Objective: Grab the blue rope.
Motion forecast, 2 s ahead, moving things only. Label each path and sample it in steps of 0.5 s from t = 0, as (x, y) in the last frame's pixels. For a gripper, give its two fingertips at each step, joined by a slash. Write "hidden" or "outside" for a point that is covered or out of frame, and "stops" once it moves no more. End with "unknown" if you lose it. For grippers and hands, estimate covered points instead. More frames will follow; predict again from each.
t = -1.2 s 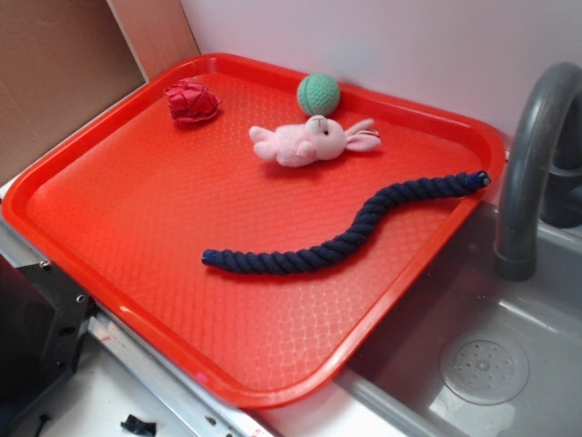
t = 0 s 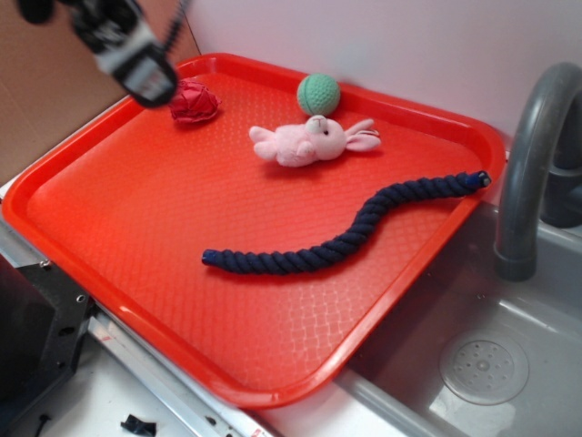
blue rope: (352, 237) (352, 237) (352, 237) (352, 238) (339, 231)
black robot gripper: (157, 96)/(36, 16) (222, 193)/(145, 107) (288, 289)/(253, 198) (315, 310)/(302, 245) (306, 280)/(300, 244)

